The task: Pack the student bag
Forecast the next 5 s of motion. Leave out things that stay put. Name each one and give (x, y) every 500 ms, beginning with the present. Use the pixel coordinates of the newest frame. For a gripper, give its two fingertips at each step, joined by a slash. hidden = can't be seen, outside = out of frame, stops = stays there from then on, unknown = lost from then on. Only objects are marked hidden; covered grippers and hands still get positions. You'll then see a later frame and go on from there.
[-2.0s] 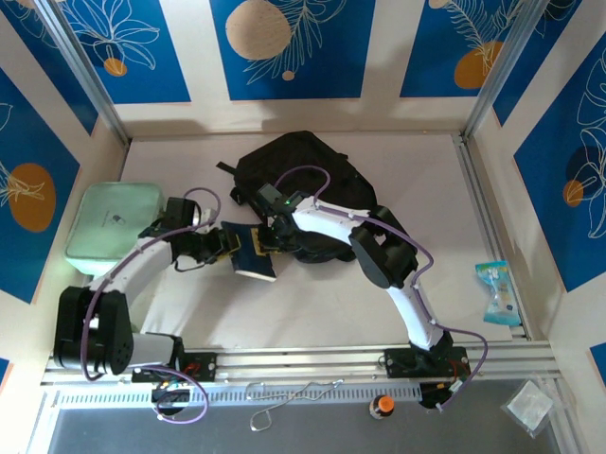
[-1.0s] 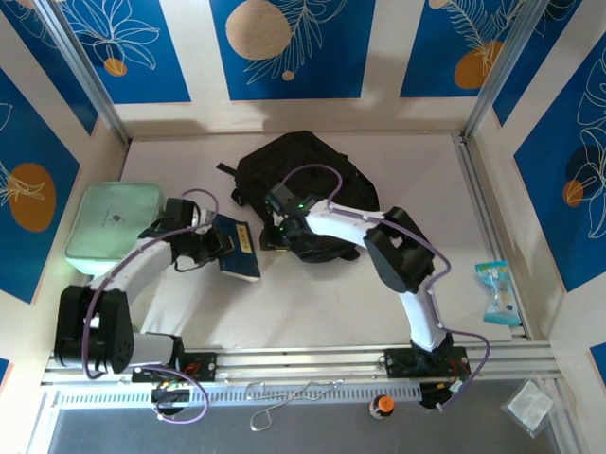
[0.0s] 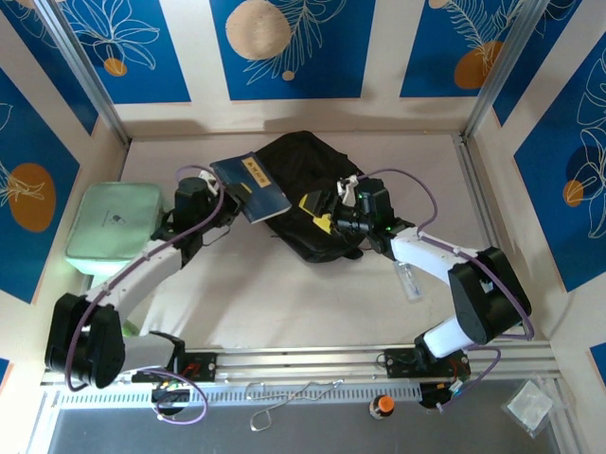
dark blue book: (251, 187) (263, 183) (265, 180) (282, 186) (356, 183) (394, 192) (394, 195) (399, 201) (411, 198) (412, 198) (372, 212)
robot's left gripper: (248, 193)/(249, 191) (265, 188)/(266, 186) (266, 186)/(267, 184) (262, 197)/(272, 185) (297, 210)/(319, 210) (339, 230)/(355, 238) (351, 238)/(358, 242) (354, 239)/(356, 241) (354, 234)/(354, 234) (334, 203)/(334, 203) (338, 196)/(338, 196)
robot's right gripper: (302, 204)/(315, 218) (291, 196)/(300, 215) (283, 192)/(286, 202) (299, 194)/(299, 195) (367, 189)/(369, 190) (404, 200)/(405, 202) (403, 204)/(404, 205) (407, 209)/(408, 211) (415, 212)/(417, 214) (426, 206)/(428, 208) (379, 220)/(381, 222)

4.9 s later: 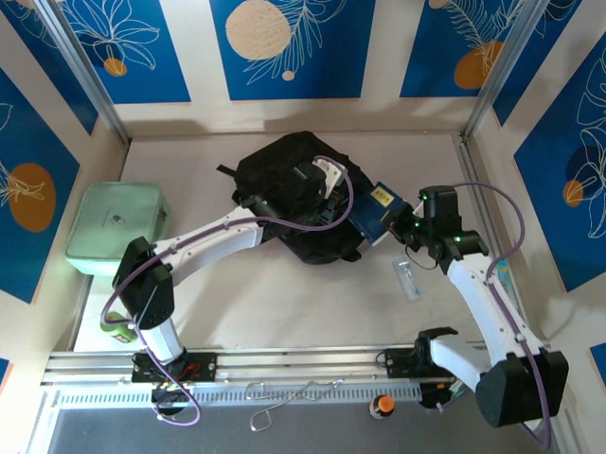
dark blue book: (377, 213) (352, 211) (333, 209) hidden hidden hidden hidden hidden hidden hidden hidden
robot's left gripper: (338, 197)/(338, 197) (341, 197)/(341, 197) (341, 197)/(341, 197) (341, 196)/(341, 196) (341, 196)/(341, 196) (340, 196)/(340, 196) (344, 205)/(345, 206) (285, 200)/(306, 205) (246, 213)/(258, 207) (257, 212)/(264, 206) (257, 215)/(262, 210)
robot's right gripper: (387, 220)/(389, 222) (361, 213)/(362, 215) (341, 210)/(342, 212) (327, 203)/(332, 212) (335, 217)/(338, 221) (332, 212)/(335, 216) (379, 206)/(389, 219) (397, 211)/(413, 230) (389, 216)/(405, 236) (384, 224)/(399, 244) (371, 233)/(387, 252)

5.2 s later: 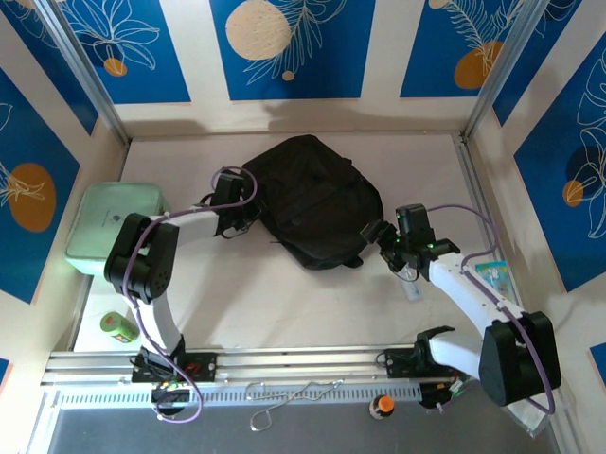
robot's left gripper: (257, 214)/(262, 210) (265, 210)/(265, 210) (262, 203)/(262, 203) (265, 205)/(265, 205) (266, 205)/(266, 205) (266, 206)/(266, 206) (266, 207)/(266, 207) (266, 207)/(266, 207) (266, 207)/(266, 207) (265, 208)/(265, 208) (264, 212)/(264, 212)
robot's right gripper: (368, 236)/(384, 254) (360, 241)/(369, 250) (356, 212)/(361, 216) (366, 192)/(383, 202) (320, 216)/(337, 227) (296, 223)/(312, 237) (298, 222)/(308, 233) (301, 224)/(305, 228) (306, 231)/(306, 231) (324, 241)/(324, 241) (353, 245)/(353, 245)

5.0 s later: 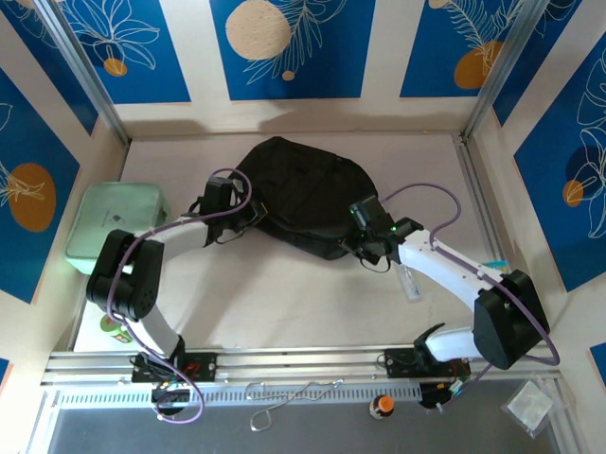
black backpack: (307, 197) (303, 193) (300, 190) (286, 185) (280, 184) (281, 184) (282, 184) (284, 183) (296, 185) stops
robot's left gripper: (264, 212)/(264, 212) (263, 215)/(263, 215) (249, 206)/(259, 199) (232, 228)/(248, 216) (262, 232)/(271, 221) (270, 228)/(270, 228) (270, 229)/(270, 229) (273, 218)/(273, 218) (224, 215)/(236, 208) (235, 243)/(247, 228) (255, 242)/(261, 229)
robot's right gripper: (352, 245)/(352, 245) (371, 242)/(371, 242) (349, 232)/(349, 232) (304, 221)/(304, 221) (291, 230)/(291, 230) (296, 235)/(296, 235) (323, 234)/(323, 234) (337, 231)/(337, 231) (288, 249)/(288, 249) (280, 247)/(280, 247) (282, 248)/(282, 248)

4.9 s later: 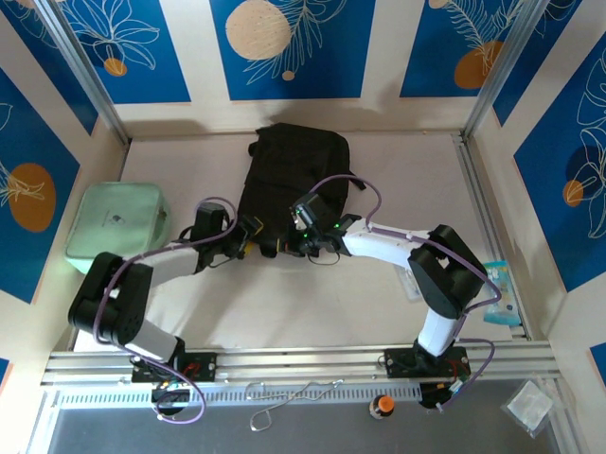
black backpack: (294, 186) (295, 186) (293, 191) (290, 199) (284, 208) (281, 214) (281, 215) (279, 221) (277, 226) (276, 232) (275, 236)
robot's left gripper: (253, 243)/(261, 228) (259, 236)/(260, 235) (259, 236)/(259, 235) (253, 247)/(254, 246) (246, 261)/(247, 260) (219, 246)/(238, 239) (255, 235)/(272, 230) (251, 261)/(268, 257) (257, 218)/(276, 216) (285, 215)/(300, 216) (292, 221)/(303, 224)
robot's right gripper: (282, 248)/(282, 248) (306, 240)/(306, 240) (330, 232)/(330, 232) (344, 215)/(344, 215) (344, 216)/(344, 216) (338, 211)/(356, 218) (307, 208)/(324, 213) (300, 233)/(317, 238) (315, 212)/(333, 219) (332, 221)/(349, 229) (332, 221)/(348, 230)

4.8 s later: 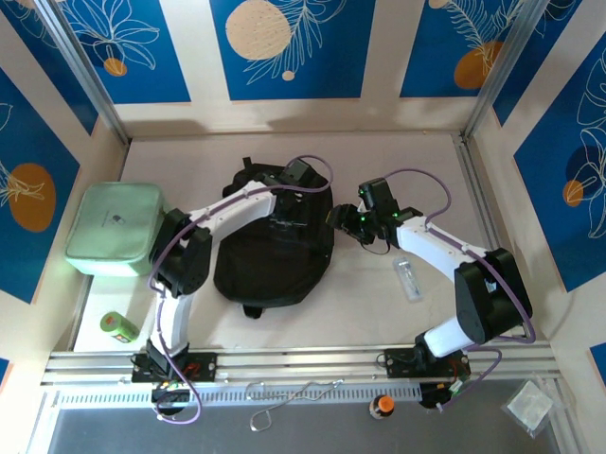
clear plastic case: (408, 279) (408, 279) (408, 279) (408, 279) (408, 279) (408, 279) (408, 279) (403, 274) (395, 262) (385, 247) (383, 248)
robot's left gripper: (289, 220)/(300, 222) (297, 223)/(300, 224) (295, 217)/(295, 217) (290, 218)/(290, 218) (246, 216)/(246, 216) (228, 227)/(228, 227) (200, 212)/(229, 208) (207, 207)/(239, 202) (213, 208)/(246, 204) (220, 211)/(251, 206) (222, 212)/(253, 207)
robot's right gripper: (333, 221)/(349, 230) (332, 224)/(348, 233) (331, 229)/(347, 238) (326, 231)/(335, 235) (335, 226)/(340, 228) (323, 208)/(332, 210) (371, 232)/(394, 241) (389, 265)/(412, 279) (374, 239)/(395, 254) (384, 238)/(408, 252) (374, 250)/(393, 258)

